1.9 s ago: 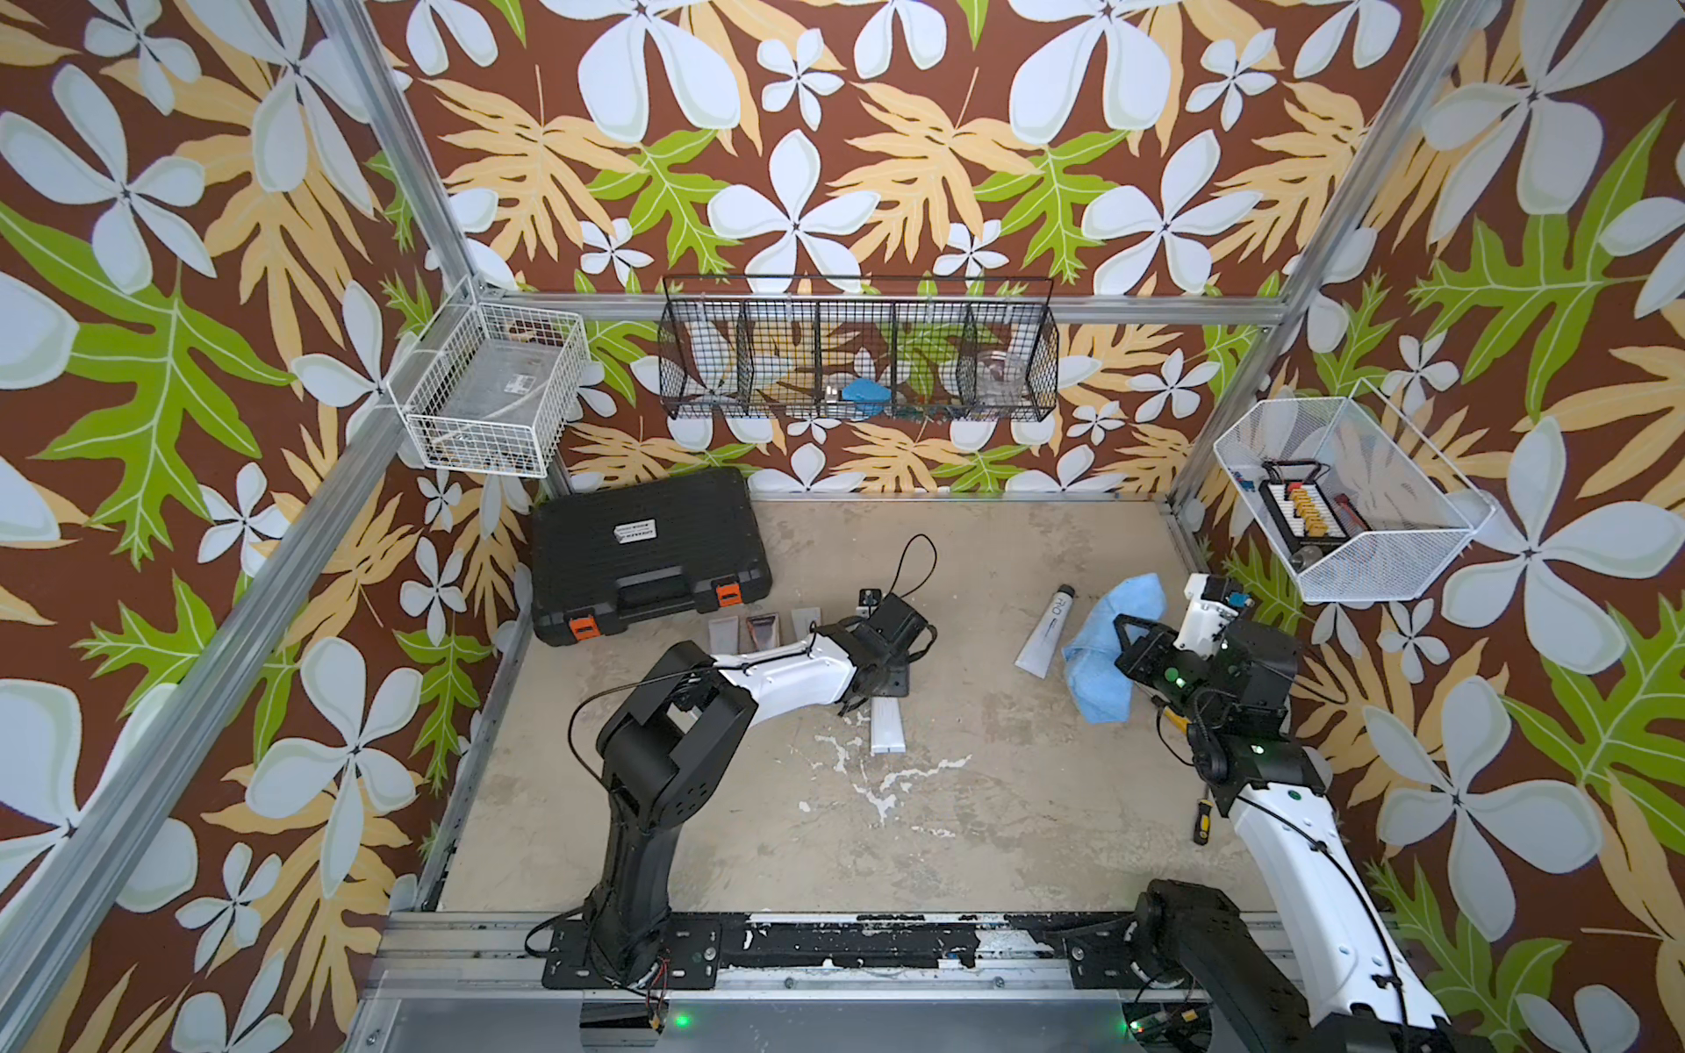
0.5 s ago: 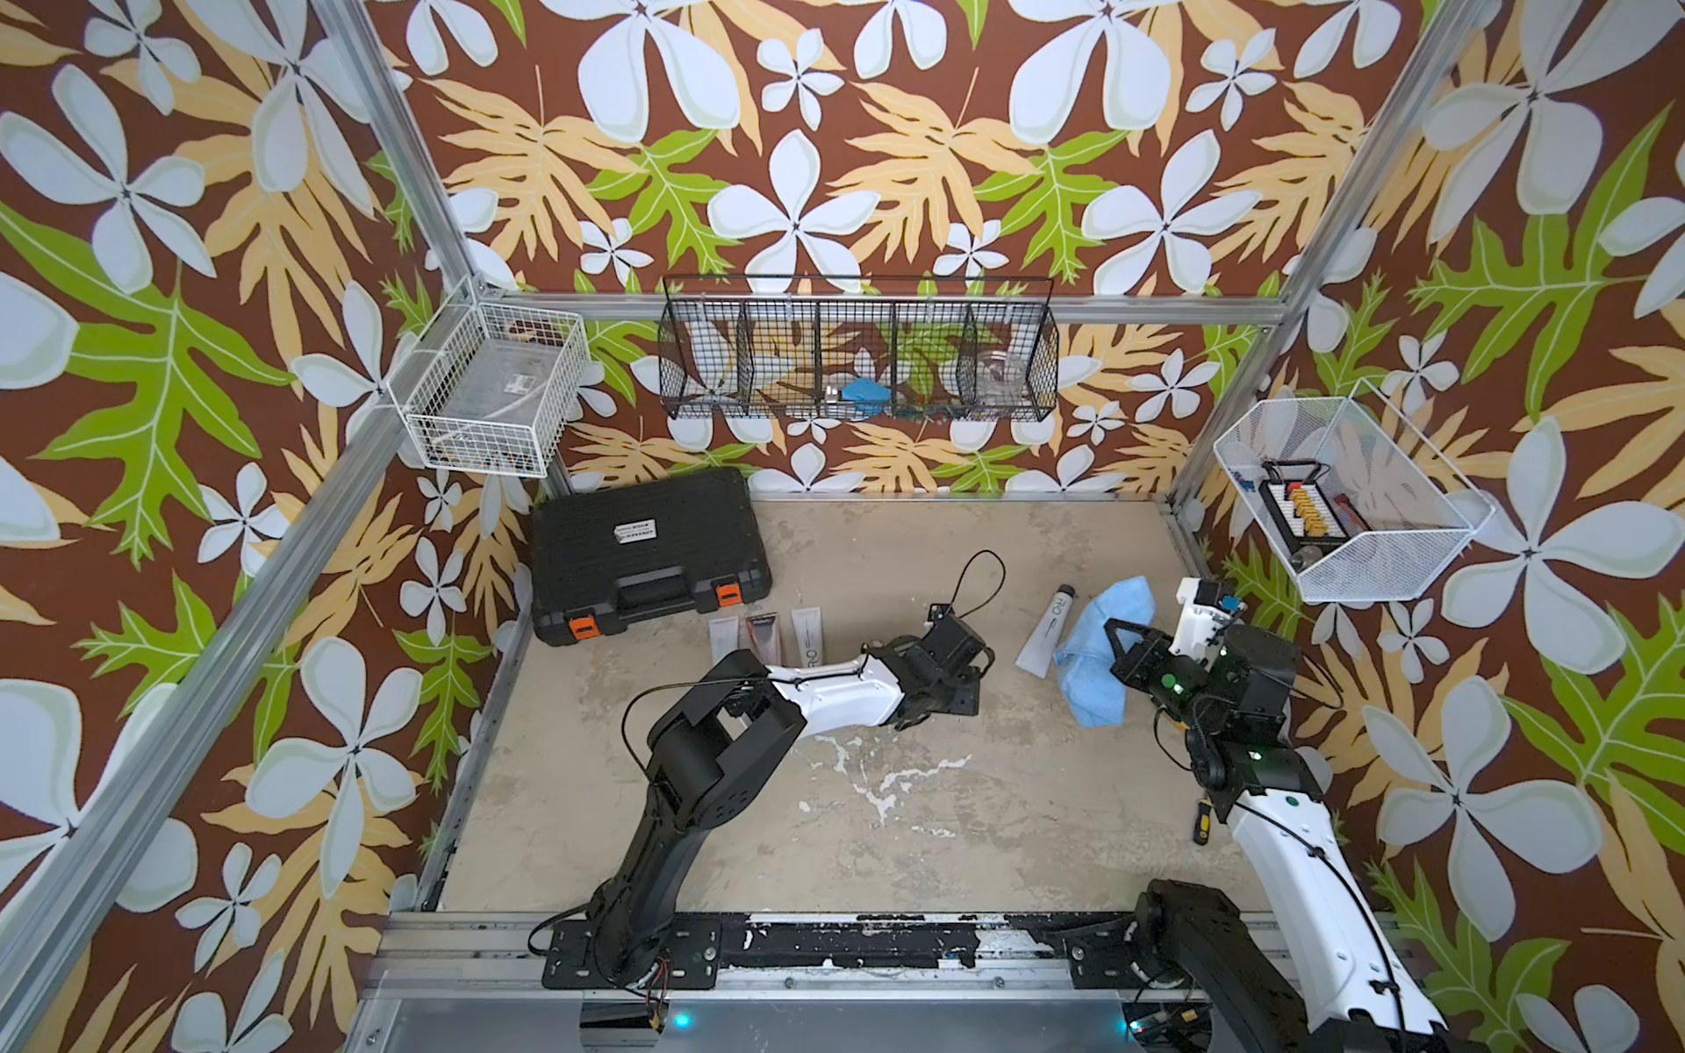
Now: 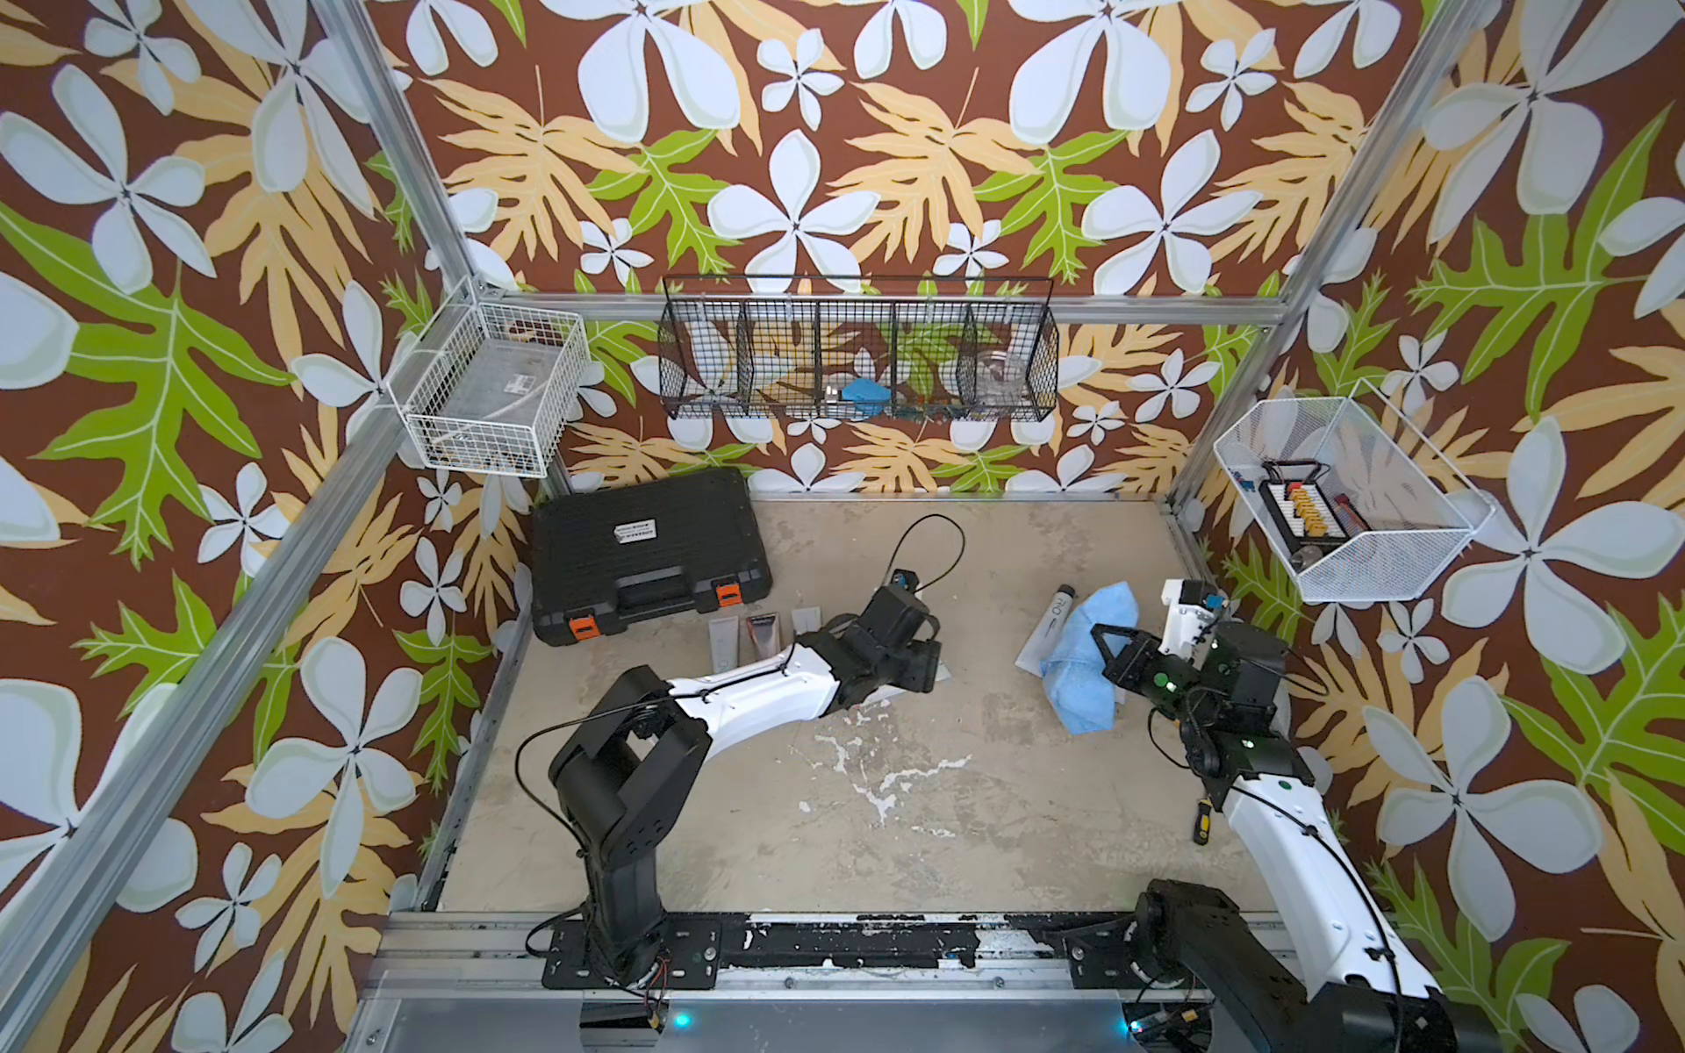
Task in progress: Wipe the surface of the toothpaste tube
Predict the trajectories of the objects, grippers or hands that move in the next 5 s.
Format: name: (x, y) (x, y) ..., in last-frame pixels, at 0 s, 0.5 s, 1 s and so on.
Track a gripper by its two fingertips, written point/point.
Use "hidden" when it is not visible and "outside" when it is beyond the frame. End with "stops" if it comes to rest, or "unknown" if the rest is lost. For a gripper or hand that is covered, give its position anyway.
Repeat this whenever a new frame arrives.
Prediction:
blue cloth: (1087, 658) (1082, 655) (1069, 655) (1015, 685) (958, 708) (940, 745) (940, 745) (952, 733) (964, 721) (945, 746) (936, 751)
white toothpaste tube with orange cap: (900, 674) (900, 679) (903, 679) (908, 699) (908, 713) stops
robot's left gripper: (889, 647)/(934, 658) (845, 688)/(884, 702) (862, 698)/(887, 710) (881, 714)/(898, 725) (895, 727)/(910, 741) (900, 728)/(915, 742) stops
robot's right gripper: (1095, 628)/(1097, 629) (1085, 625)/(1087, 626) (1078, 627)/(1080, 628) (1035, 643)/(1038, 644) (947, 680)/(949, 680) (922, 713)/(924, 714) (921, 713)/(923, 713) (945, 691)/(948, 691) (955, 693)/(958, 693) (916, 714)/(918, 714) (914, 712)/(917, 712)

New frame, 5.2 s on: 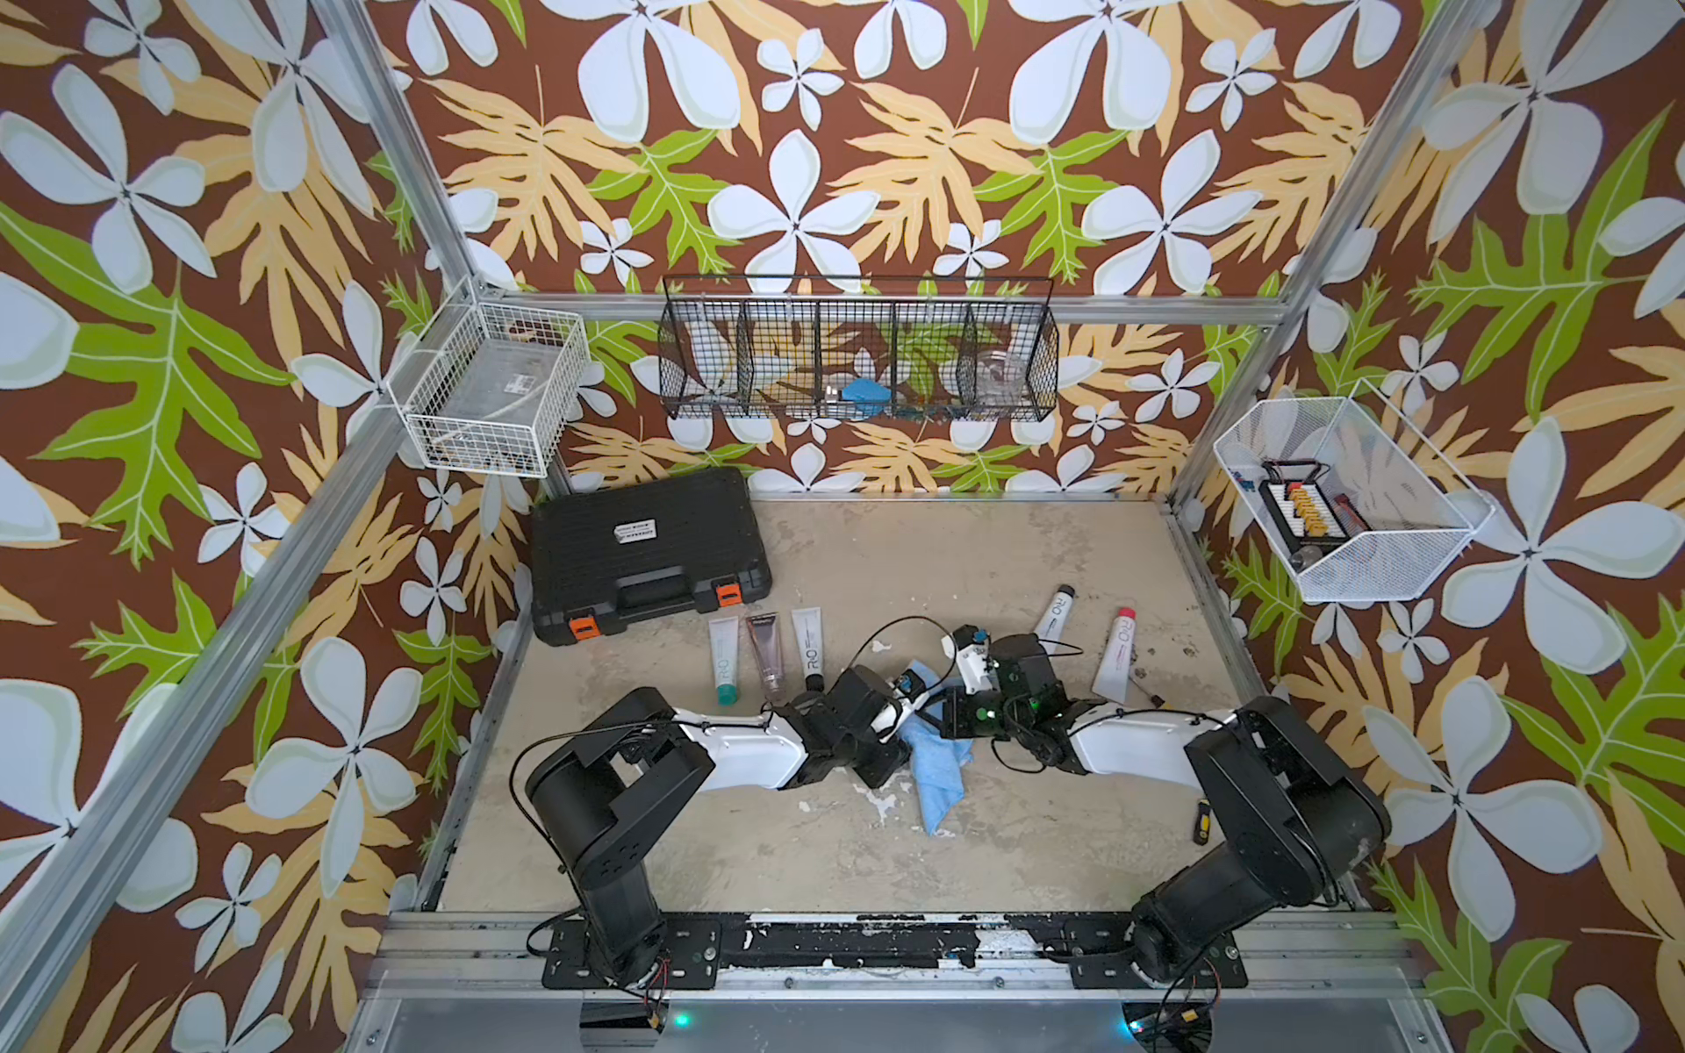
robot's right gripper: (917, 709)/(919, 709) (919, 708)/(921, 708) (909, 726)/(911, 726) (929, 713)/(932, 713) (967, 696)/(970, 696) (920, 721)/(923, 720) (913, 716)/(916, 716) (971, 693)/(974, 693) (924, 714)/(927, 713) (898, 726)/(900, 726) (926, 705)/(928, 704)

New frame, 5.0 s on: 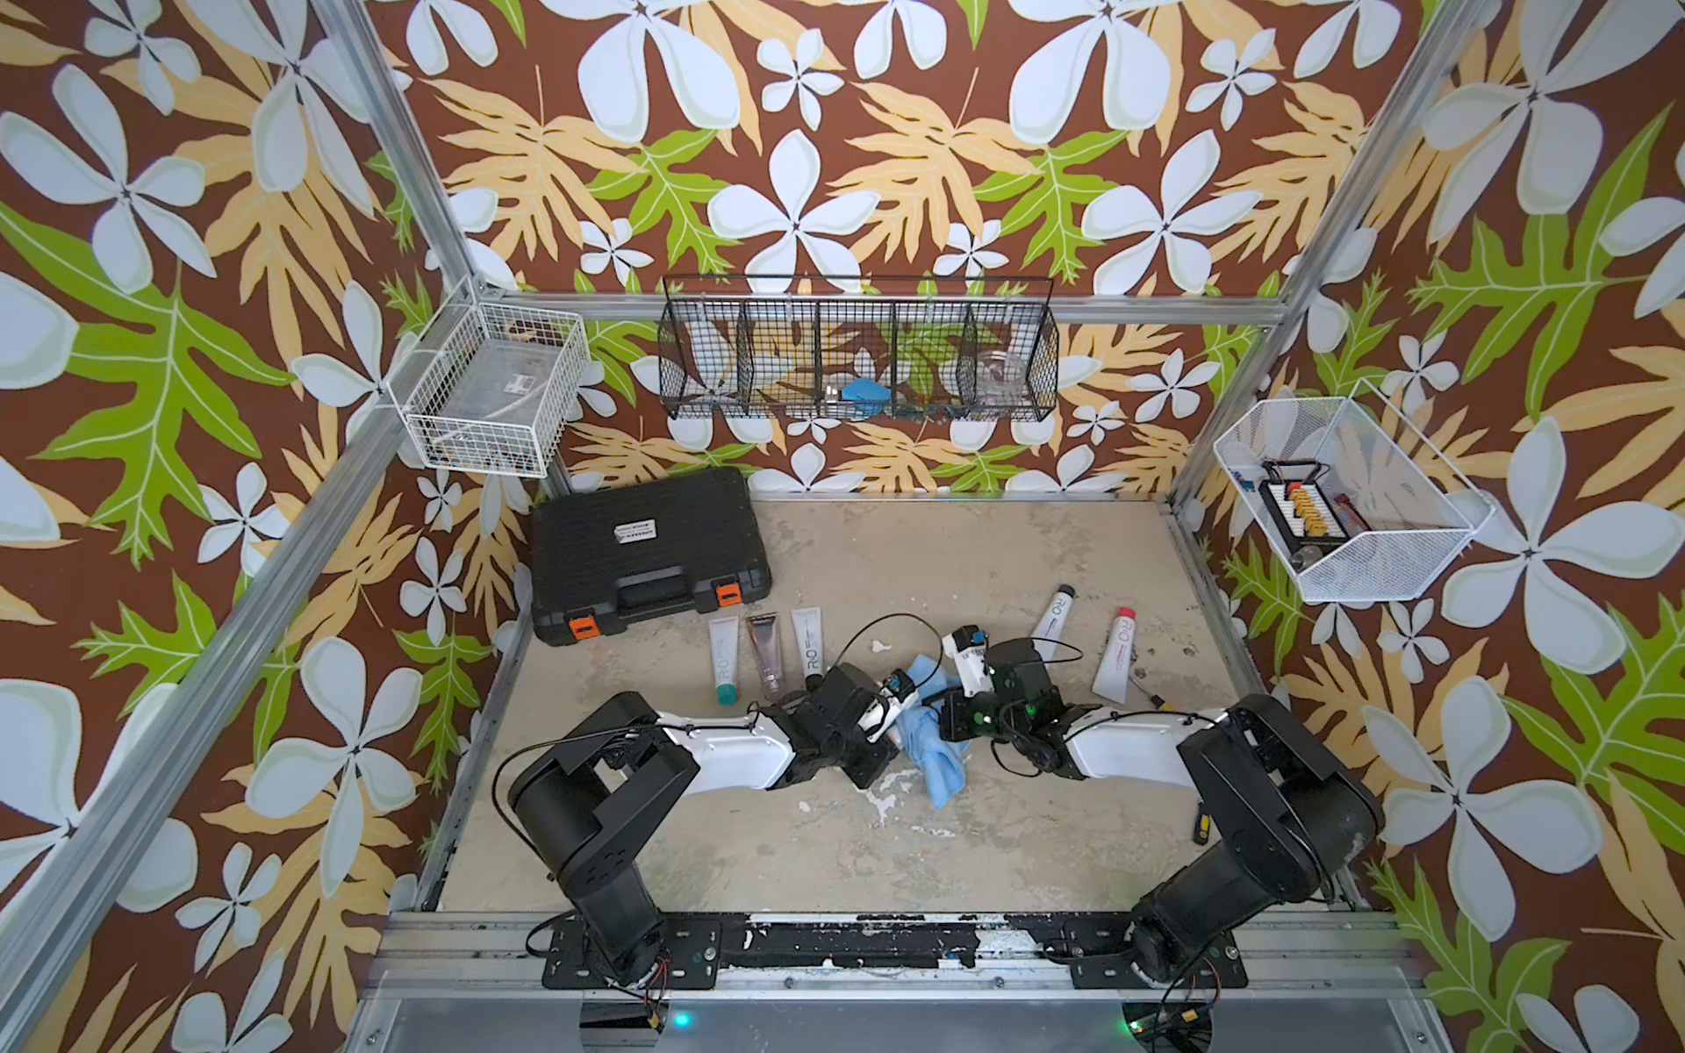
blue cloth: (932, 734) (951, 719) (931, 738) (928, 738) (987, 663) (1008, 669) (1064, 642) (1119, 624) (1130, 639) stops
white toothpaste tube with orange cap: (893, 734) (890, 737) (888, 734) (886, 719) (877, 653) (850, 648) stops
robot's left gripper: (883, 741)/(895, 754) (885, 739)/(896, 752) (882, 743)/(893, 756) (875, 728)/(888, 739) (864, 687)/(881, 689) (845, 687)/(862, 684) (844, 688)/(876, 682) (922, 650)/(970, 659) (984, 646)/(1032, 670) (1015, 644)/(1062, 672) (1021, 644)/(1047, 659)
robot's right gripper: (926, 705)/(928, 704) (963, 693)/(966, 693) (923, 708)/(926, 707) (912, 694)/(914, 694) (984, 637)/(986, 637) (1009, 642)/(1012, 641) (1066, 613)/(1069, 614) (1124, 592)/(1128, 593) (1140, 612)/(1143, 613) stops

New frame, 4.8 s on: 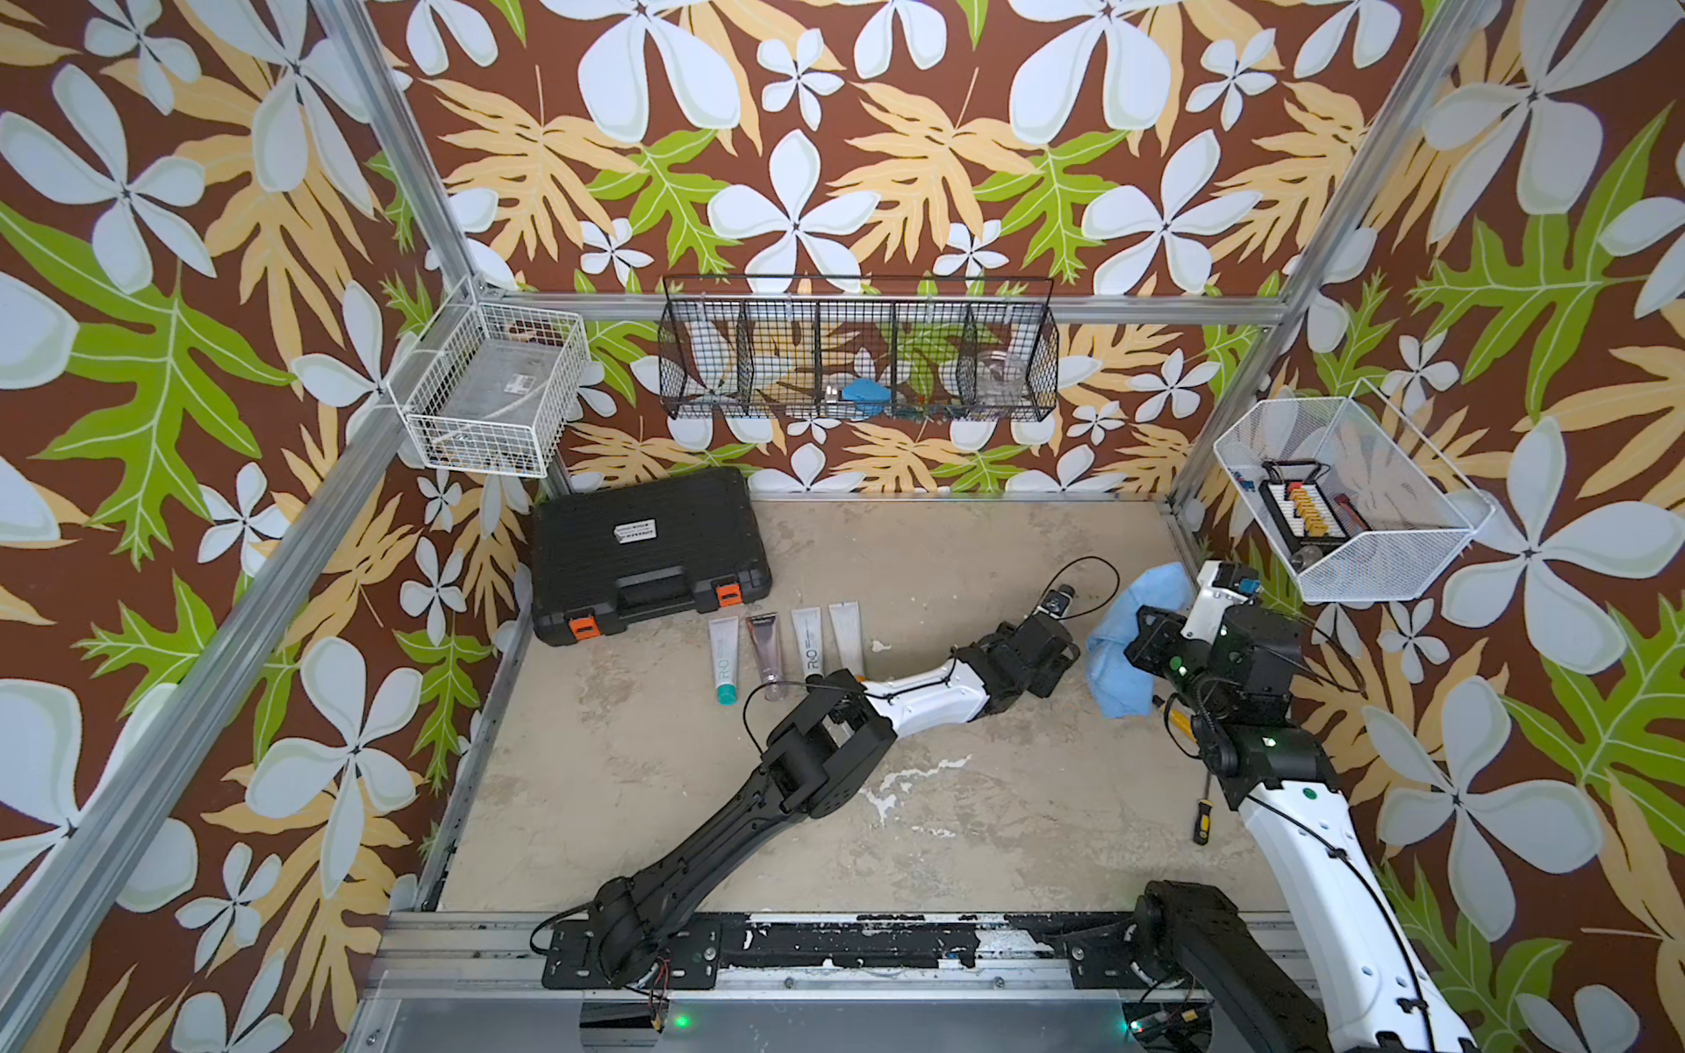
blue cloth: (1132, 642) (1127, 648) (1119, 650) (1117, 648) (1118, 646) (1115, 647) (1108, 650) (1106, 653) (1101, 653) (1088, 657) (1026, 677)
white toothpaste tube with dark cap: (1045, 632) (1027, 640) (958, 659) (926, 667) (922, 665) (931, 663) (943, 663) (940, 663) (938, 663) (933, 665) (930, 696)
robot's left gripper: (1020, 640)/(1056, 661) (1008, 657)/(1029, 669) (936, 683)/(958, 694) (907, 697)/(946, 710) (959, 715)/(999, 732) (983, 677)/(1024, 696) (916, 634)/(963, 656) (900, 661)/(944, 684) (892, 677)/(930, 698) (901, 681)/(919, 692) (907, 720)/(922, 732)
robot's right gripper: (1141, 609)/(1144, 611) (1134, 615)/(1138, 616) (1128, 618)/(1131, 619) (1123, 615)/(1127, 616) (1125, 614)/(1129, 615) (1127, 614)/(1130, 616) (1117, 620)/(1120, 622) (1114, 622)/(1117, 623) (1110, 623)/(1113, 624) (1096, 626)/(1099, 627) (1025, 647)/(1027, 647)

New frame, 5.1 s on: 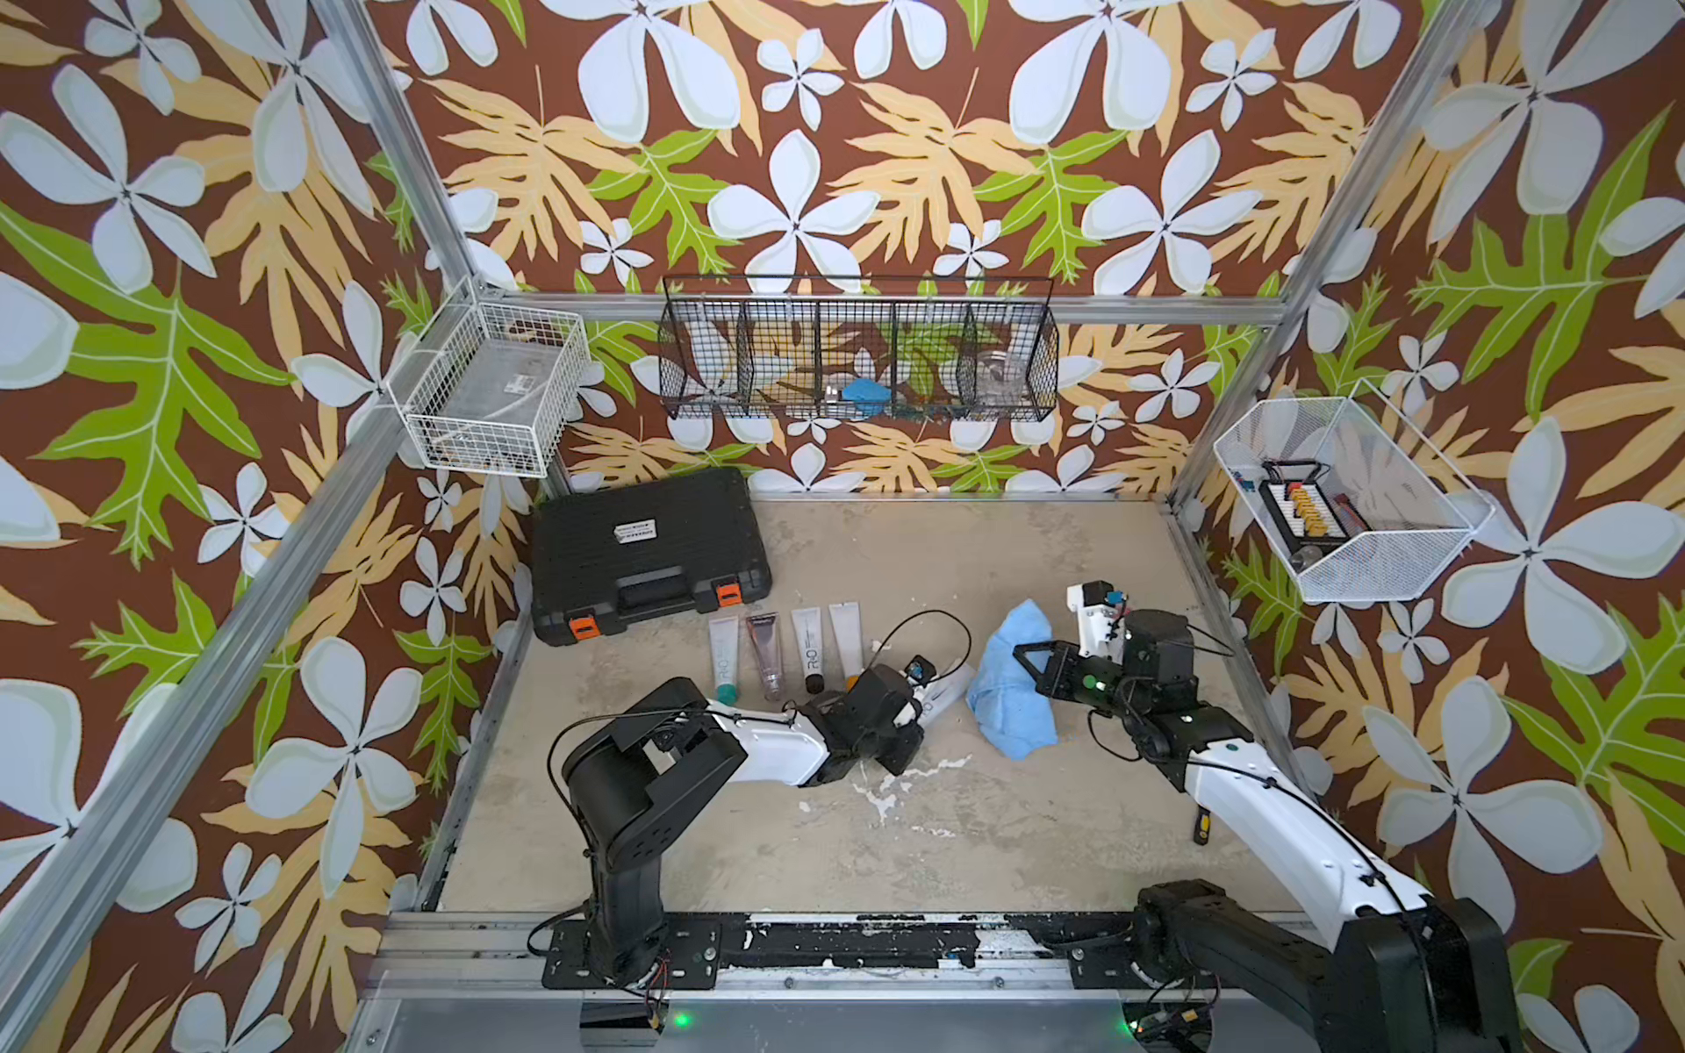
blue cloth: (1011, 682) (979, 703) (948, 753) (951, 746) (989, 726) (964, 743) (964, 732) (973, 737) (955, 758) (952, 752) (966, 742)
robot's right gripper: (1016, 650)/(1018, 650) (970, 674)/(972, 675) (930, 712)/(933, 713) (938, 707)/(940, 707) (995, 695)/(998, 695) (941, 715)/(944, 715) (958, 702)/(960, 702) (984, 697)/(986, 697) (936, 720)/(938, 720) (924, 722)/(927, 721) (968, 701)/(971, 701)

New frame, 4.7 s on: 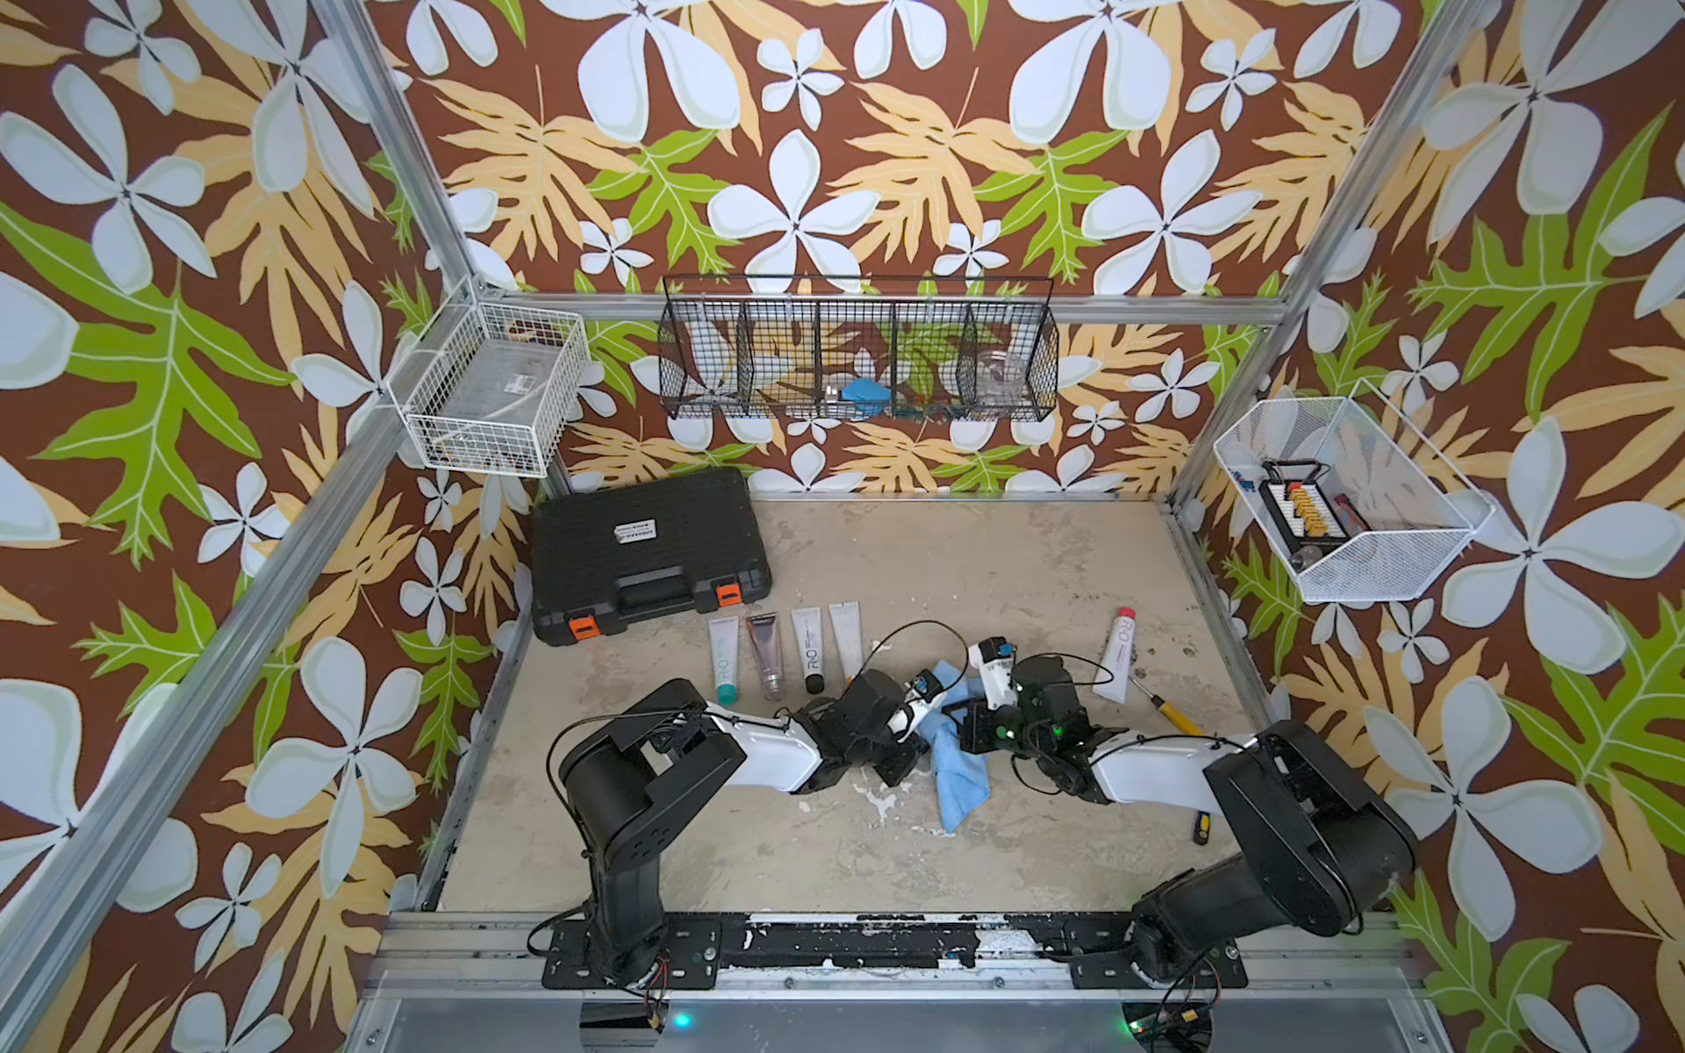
blue cloth: (953, 748) (974, 739) (977, 738) (944, 756) (945, 751) (964, 728) (963, 731) (941, 747) (937, 754) (967, 734) (1008, 690)
robot's right gripper: (946, 713)/(948, 713) (990, 699)/(993, 700) (967, 708)/(970, 708) (922, 722)/(924, 722) (925, 718)/(928, 718) (977, 702)/(980, 702) (975, 702)/(978, 702) (923, 715)/(925, 714) (913, 720)/(915, 720) (968, 700)/(970, 700) (1002, 667)/(1005, 667)

